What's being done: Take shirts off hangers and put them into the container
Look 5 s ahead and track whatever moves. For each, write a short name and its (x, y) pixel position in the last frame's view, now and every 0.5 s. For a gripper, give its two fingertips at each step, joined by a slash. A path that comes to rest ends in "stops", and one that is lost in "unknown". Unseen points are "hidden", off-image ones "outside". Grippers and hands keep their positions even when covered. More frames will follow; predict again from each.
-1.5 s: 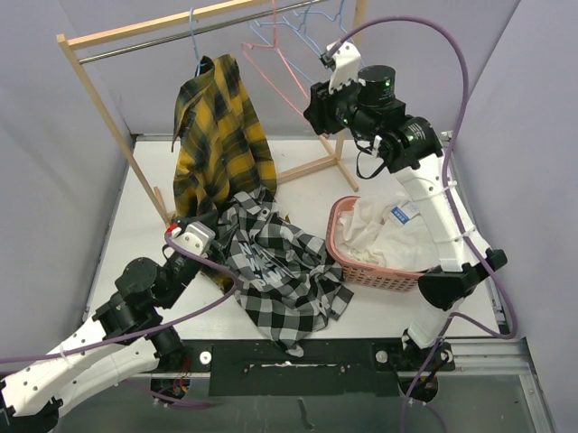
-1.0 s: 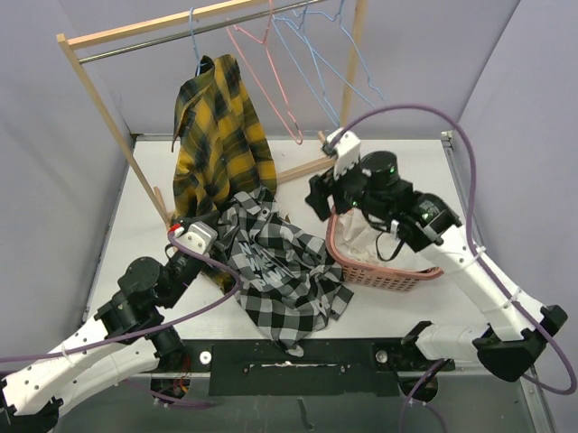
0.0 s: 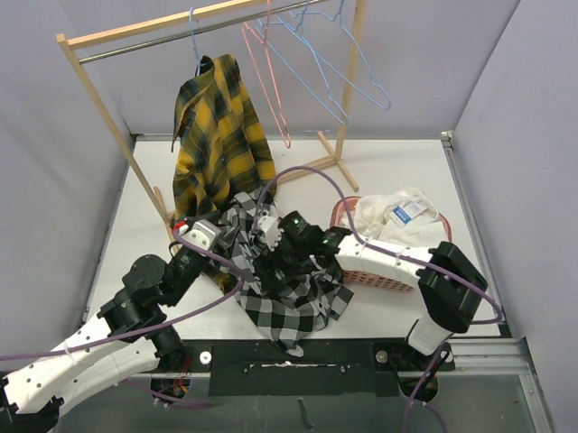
black and white checkered shirt: (282, 269) (279, 269) (276, 269) (278, 274) (304, 263) (365, 216) (420, 179) (446, 154) (474, 150) (450, 174) (381, 214)
yellow plaid shirt: (222, 166) (222, 166) (222, 166) (224, 170) (229, 179) (232, 184) stops
robot's right gripper: (264, 286)/(279, 263) (255, 292)/(273, 271) (261, 270)/(264, 268) (275, 278)/(276, 277) (317, 245)/(319, 244) (395, 183)/(397, 183) (481, 147)/(483, 147) (510, 114)/(512, 114) (573, 83)/(576, 83) (473, 132)/(476, 132) (401, 181)/(403, 180)

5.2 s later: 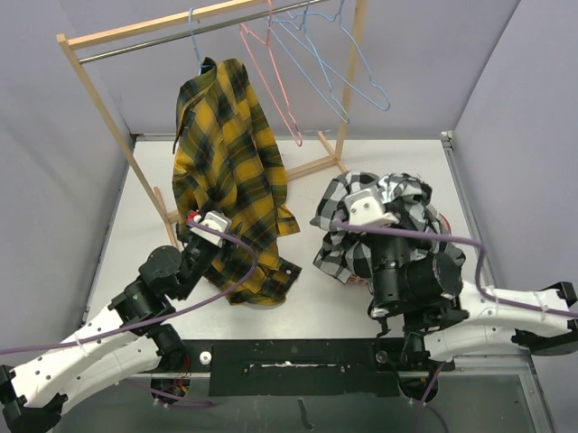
black and white checkered shirt: (385, 227) (394, 223) (401, 219) (409, 211) (409, 205) (383, 212) (363, 224) (343, 227) (358, 218) (379, 219) (375, 225)
robot's right gripper: (393, 198)/(394, 197) (397, 189)/(399, 189) (406, 182)/(407, 182) (452, 175)/(453, 174) (439, 161)/(441, 161) (371, 177)/(372, 177) (340, 206)/(341, 205) (306, 195)/(307, 194) (361, 203)/(362, 203) (404, 209)/(405, 209) (379, 243)/(381, 243)

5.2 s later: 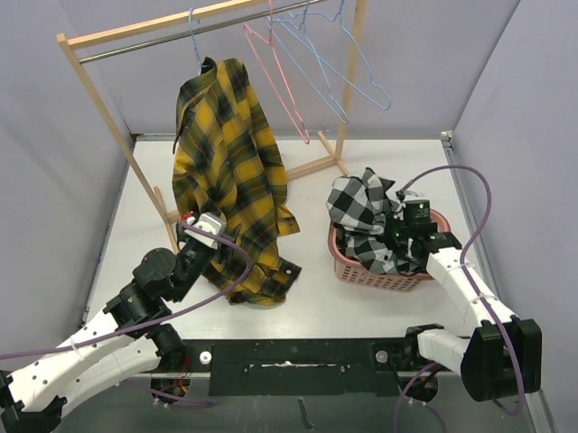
black and white checkered shirt: (373, 225) (379, 227) (383, 228) (385, 231) (388, 234) (390, 237) (387, 235) (381, 223) (375, 203) stops
pink laundry basket: (390, 244) (396, 246) (397, 247) (397, 247) (397, 247) (397, 247) (397, 246) (396, 236) (392, 218) stops
white shirt: hidden hidden hidden hidden hidden hidden hidden (403, 219) (401, 202) (403, 201) hidden
robot's right gripper: (377, 245)/(378, 245) (378, 237)/(402, 244) (380, 208)/(408, 210) (358, 177)/(387, 173) (358, 170)/(361, 170) (391, 208)/(391, 208) (379, 249)/(379, 249) (369, 239)/(369, 239) (362, 213)/(362, 213) (366, 214)/(379, 216) (360, 188)/(376, 186)

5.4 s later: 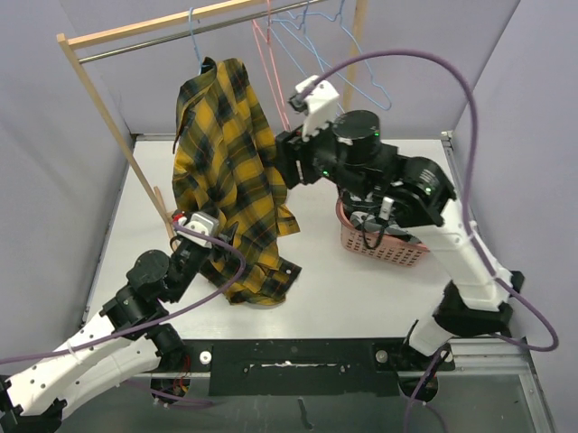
yellow plaid shirt: (232, 184) (232, 184) (232, 184) (235, 183) (242, 182) (248, 180) (244, 180) (242, 180) (241, 179) (236, 171) (236, 167)
blue wire hanger: (206, 79) (206, 79) (206, 79) (208, 80) (214, 82) (219, 83) (213, 83) (209, 83) (208, 84) (219, 88) (214, 84)
robot's left gripper: (216, 208)/(237, 220) (204, 213)/(222, 223) (195, 208)/(211, 214) (200, 210)/(214, 216) (200, 210)/(214, 216) (200, 210)/(215, 216) (202, 209)/(217, 216) (202, 209)/(217, 216) (202, 209)/(217, 216) (202, 209)/(218, 216) (201, 208)/(221, 218)
robot's right gripper: (275, 157)/(295, 144) (218, 156)/(246, 131) (177, 162)/(204, 139) (161, 167)/(190, 147) (185, 159)/(209, 145) (261, 139)/(280, 132) (239, 138)/(258, 126) (197, 151)/(223, 133) (233, 147)/(234, 147) (258, 127)/(258, 127) (251, 119)/(252, 118)

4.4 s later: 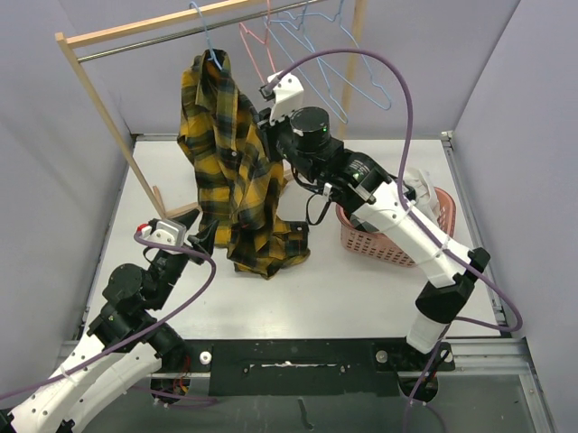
yellow plaid shirt: (237, 171) (233, 168) (251, 161) (303, 186) (313, 209) (323, 232) (329, 249) (319, 237) (308, 226) stops
blue wire hanger: (220, 88) (211, 85) (228, 78) (290, 103) (290, 135) (290, 167) (287, 192) (277, 181) (266, 170) stops
robot's left gripper: (202, 209)/(217, 216) (200, 208)/(221, 218) (215, 206)/(243, 224) (221, 177)/(251, 201) (232, 159)/(263, 190) (243, 155)/(272, 183) (238, 166)/(267, 192) (250, 181)/(251, 182) (218, 167)/(219, 167) stops
robot's right gripper: (259, 129)/(259, 129) (250, 119)/(251, 119) (272, 104)/(273, 104) (349, 132)/(350, 131) (374, 172)/(375, 171) (362, 198)/(362, 198) (356, 219)/(357, 218) (356, 213)/(359, 209) (356, 203)/(374, 195) (317, 212)/(335, 198) (293, 212)/(309, 200)

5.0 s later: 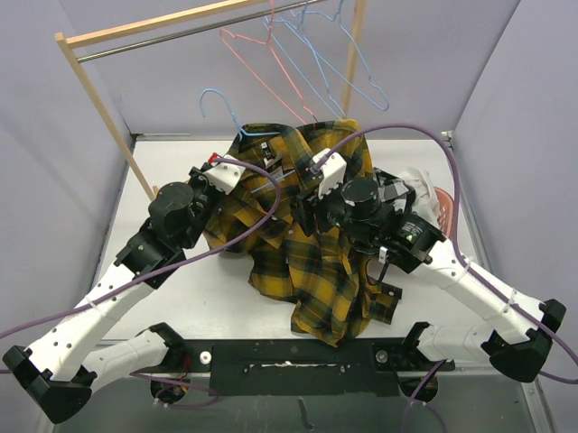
yellow plaid shirt: (307, 226) (308, 225) (318, 211) (329, 200) (331, 200) (320, 217) (285, 237) (255, 268) (249, 272) (244, 276) (242, 280)
blue wire hanger: (264, 167) (263, 165) (267, 166) (274, 166) (276, 170) (269, 185) (237, 200) (209, 226) (204, 237) (204, 243) (201, 246)
robot's left gripper: (217, 170)/(218, 170) (217, 169)/(218, 170) (220, 170)/(221, 170) (231, 172)/(231, 172) (235, 177)/(236, 177) (234, 195)/(234, 195) (198, 212)/(198, 212) (175, 249)/(175, 249) (175, 259)/(175, 259) (177, 266)/(177, 267) (176, 271)/(176, 272)
robot's right gripper: (293, 210)/(309, 199) (309, 189)/(309, 189) (377, 146)/(377, 146) (403, 106)/(403, 106) (402, 88)/(402, 88) (376, 137)/(376, 137) (351, 224)/(351, 224) (336, 252)/(349, 239) (287, 256)/(304, 235) (269, 247)/(289, 226) (275, 233)/(282, 228)

